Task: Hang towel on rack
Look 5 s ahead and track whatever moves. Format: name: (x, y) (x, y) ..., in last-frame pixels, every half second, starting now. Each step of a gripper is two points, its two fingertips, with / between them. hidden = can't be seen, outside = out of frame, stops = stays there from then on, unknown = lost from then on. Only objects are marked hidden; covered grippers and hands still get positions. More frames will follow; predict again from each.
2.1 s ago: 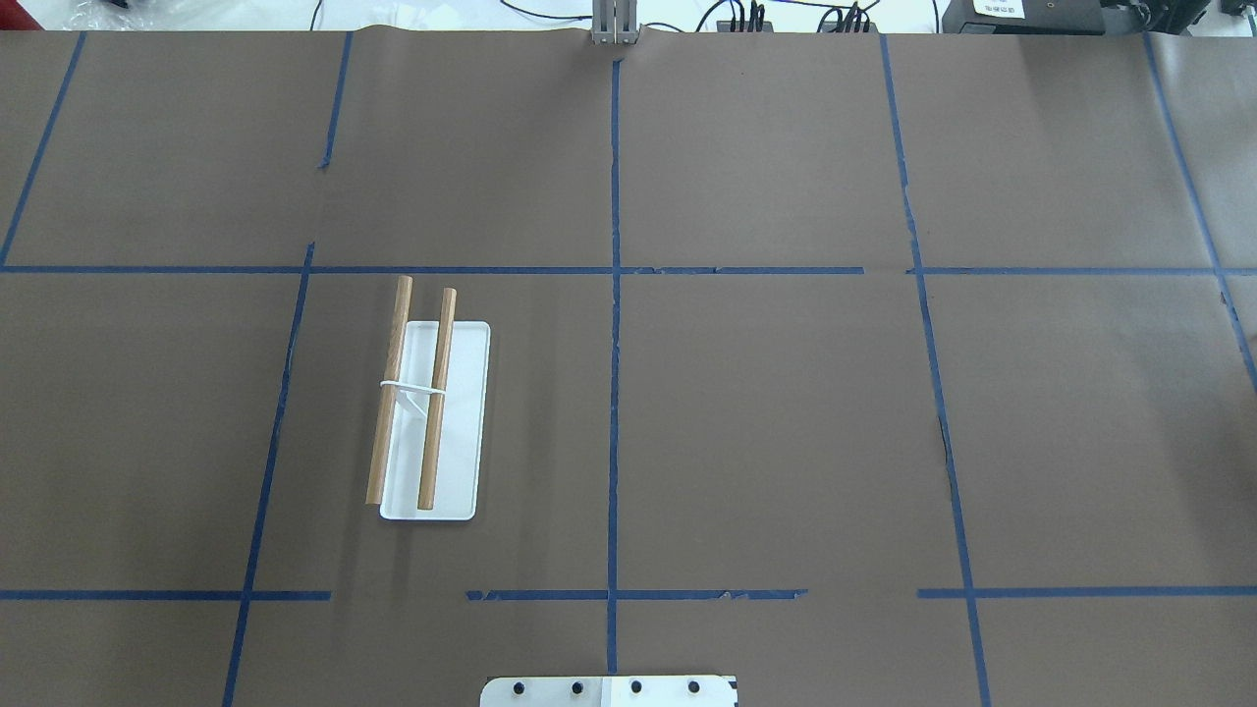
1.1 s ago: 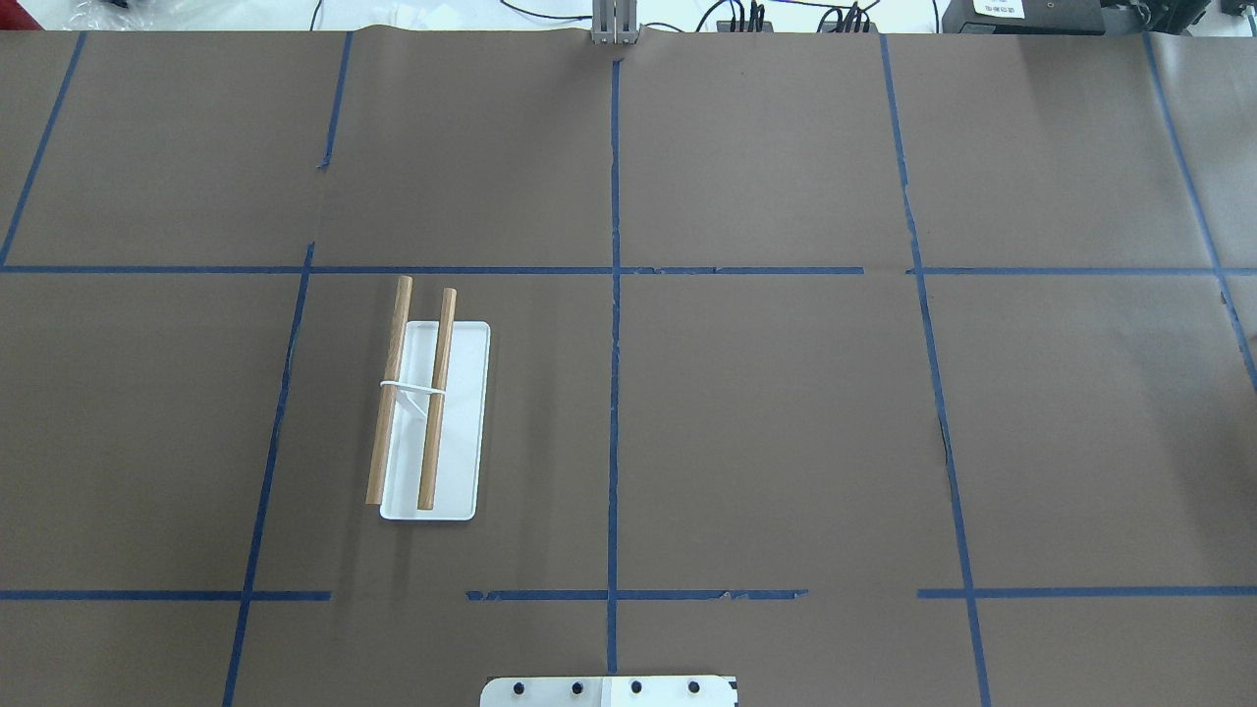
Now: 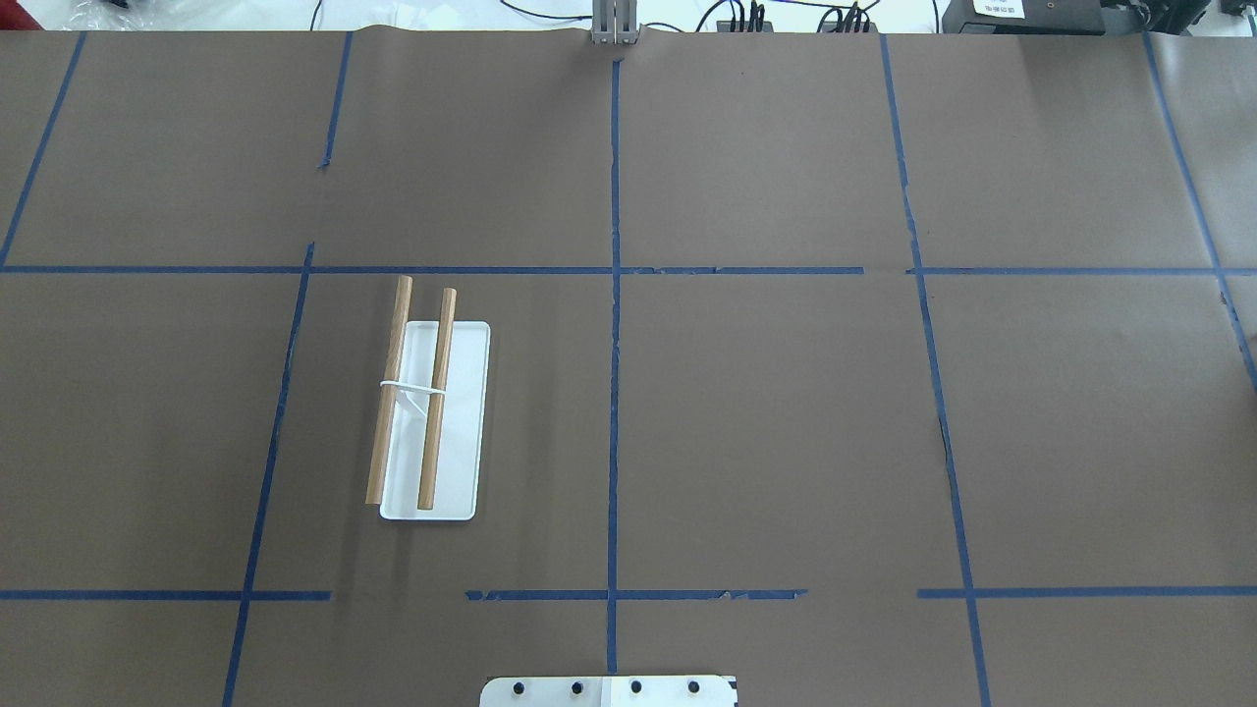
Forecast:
purple towel: hidden hidden hidden (1255, 300) (1217, 236) (1023, 199) (836, 236) (734, 263) (670, 294) (639, 308) (638, 313)
robot's left gripper: outside outside outside outside outside outside/(30, 164) (208, 166)/(273, 158) (409, 220)/(477, 173) (507, 255)/(568, 195) (553, 281)/(608, 220) (567, 307)/(619, 251)
robot's right gripper: outside outside outside outside outside (1090, 162)/(1090, 161) (874, 197)/(874, 197) (751, 226)/(751, 225) (686, 262)/(686, 261) (659, 272)/(659, 271) (657, 272)/(658, 272)

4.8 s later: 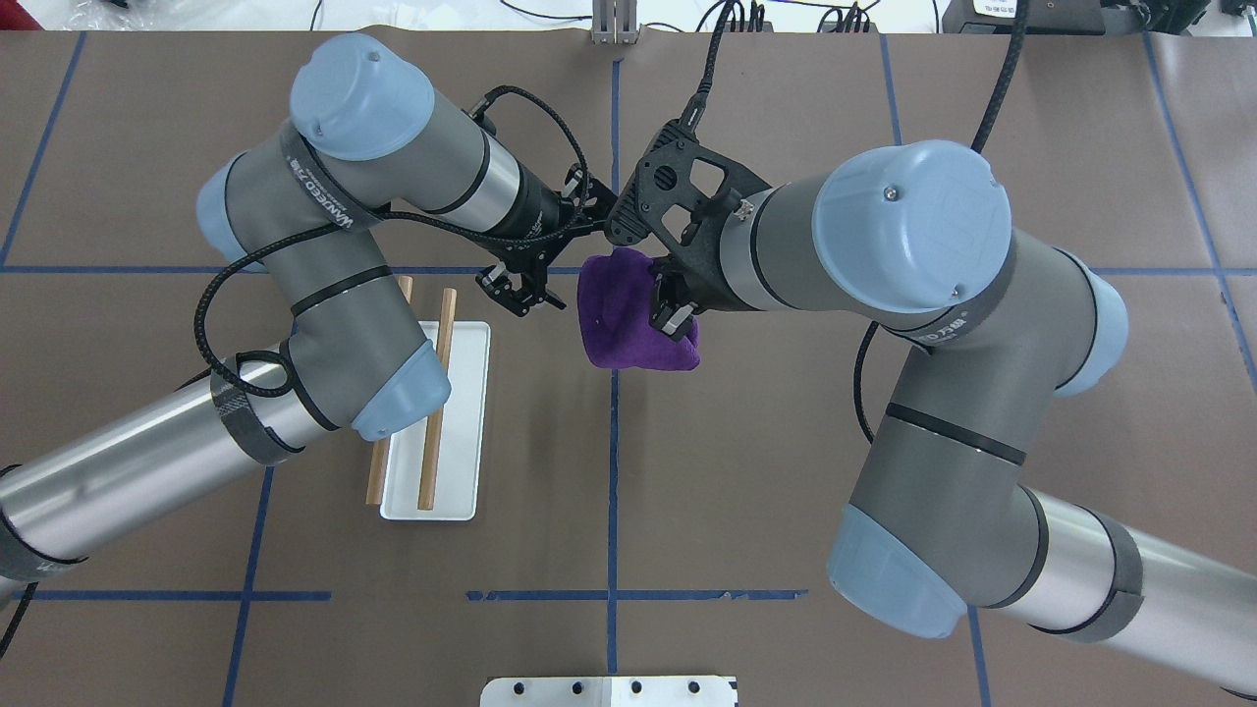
purple towel: (636, 312) (642, 314) (642, 312) (641, 312) (553, 309) (515, 336) (487, 351) (448, 344) (423, 333) stops
robot's left gripper: (563, 300)/(616, 242) (579, 304)/(617, 265) (594, 280)/(596, 278) (578, 263)/(580, 262) (568, 267)/(570, 266) (518, 292)/(519, 291) (425, 302)/(427, 300) (353, 313)/(355, 312) (321, 316)/(323, 315) (291, 321)/(337, 305) (161, 304)/(232, 312)
robot's right gripper: (658, 272)/(658, 271) (659, 272)/(660, 272) (670, 277)/(670, 277) (689, 290)/(690, 289) (693, 322)/(713, 285) (773, 318)/(822, 247) (883, 270)/(935, 209) (1003, 227)/(1047, 166) (1061, 213)/(1100, 151) (1089, 215)/(1131, 154) (1215, 215)/outside

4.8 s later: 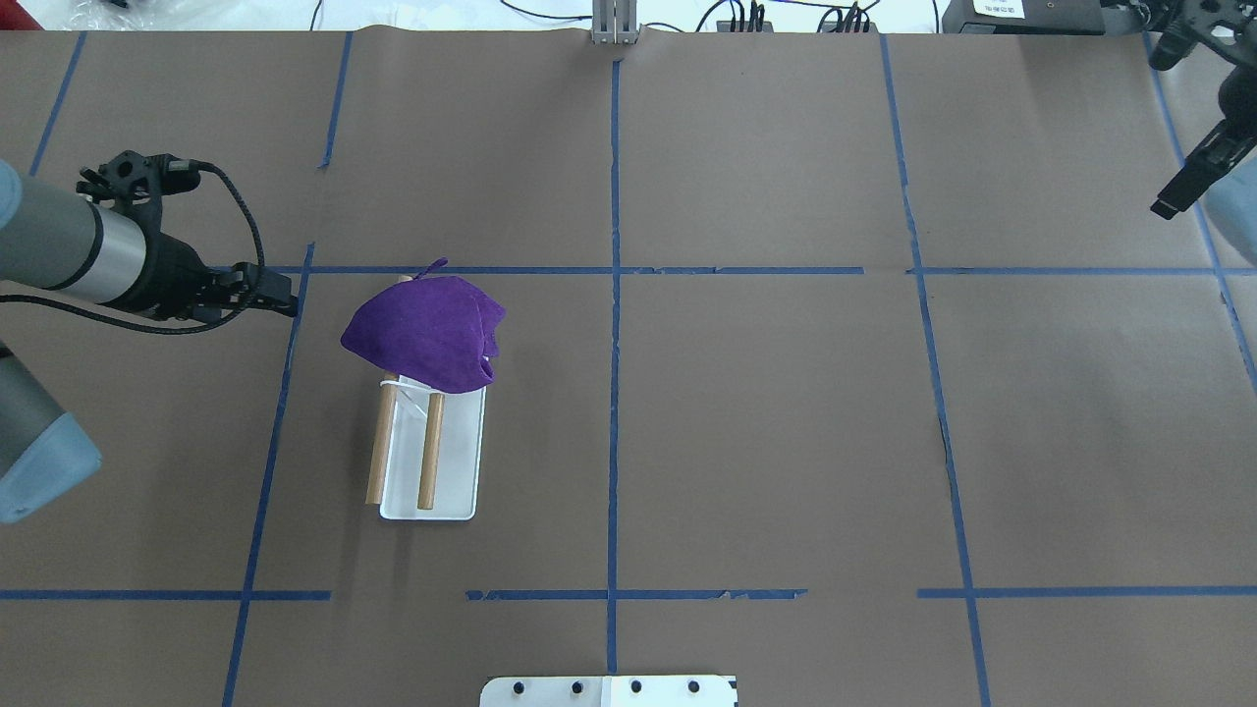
robot's left gripper: (221, 316)/(292, 310) (35, 274)/(106, 302) outside outside outside outside outside stops
robot's right gripper: (1161, 213)/(1211, 161) outside outside outside outside outside outside outside outside outside outside

